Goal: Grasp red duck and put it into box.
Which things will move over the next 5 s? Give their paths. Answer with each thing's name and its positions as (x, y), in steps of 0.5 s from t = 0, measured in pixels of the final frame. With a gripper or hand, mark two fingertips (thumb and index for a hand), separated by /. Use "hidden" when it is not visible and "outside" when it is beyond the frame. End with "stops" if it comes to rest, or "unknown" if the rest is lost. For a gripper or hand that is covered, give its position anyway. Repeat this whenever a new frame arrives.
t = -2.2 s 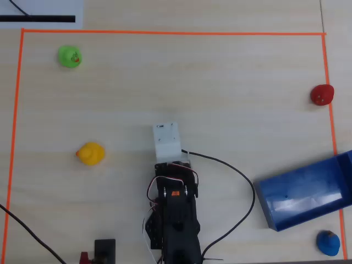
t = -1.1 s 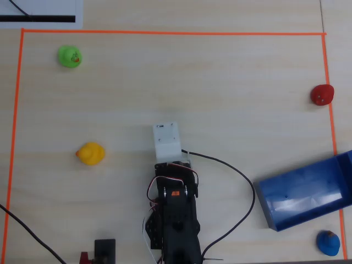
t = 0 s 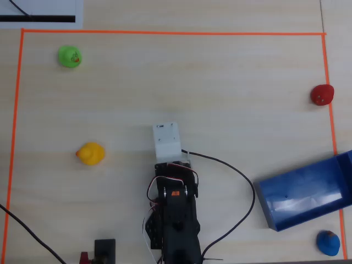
red duck: (322, 95) (322, 95) (322, 95) (322, 95) hidden hidden (322, 95) (322, 95) (322, 95) (324, 94) (330, 92)
human hand: outside outside outside outside outside outside (0, 139)/(1, 123) (0, 132)/(0, 114) (0, 128)/(2, 111) (0, 126)/(2, 109) outside
gripper: (172, 163)/(169, 163) (172, 163)/(165, 163) (172, 143)/(172, 143) (208, 95)/(207, 95) (321, 68)/(315, 60) (330, 90)/(323, 79) (335, 99)/(326, 86) (342, 97)/(331, 81) (335, 99)/(324, 84) (334, 99)/(328, 91) (332, 99)/(330, 95)

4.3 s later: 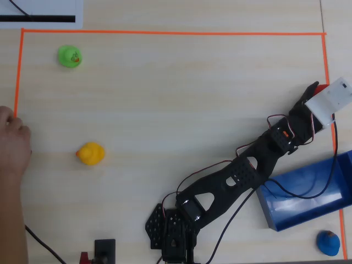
red duck: (322, 95) (328, 93) (333, 91) (348, 132) (336, 173) (325, 197) hidden hidden hidden hidden (307, 188)
gripper: (336, 99)/(325, 85) (333, 99)/(330, 95) (345, 92)/(343, 89) outside (322, 197)/(321, 193) (326, 195)/(326, 191) (326, 193)/(325, 186) (331, 194)/(327, 172) (321, 137)/(316, 121) (203, 110)/(198, 108) (170, 143)/(167, 143)

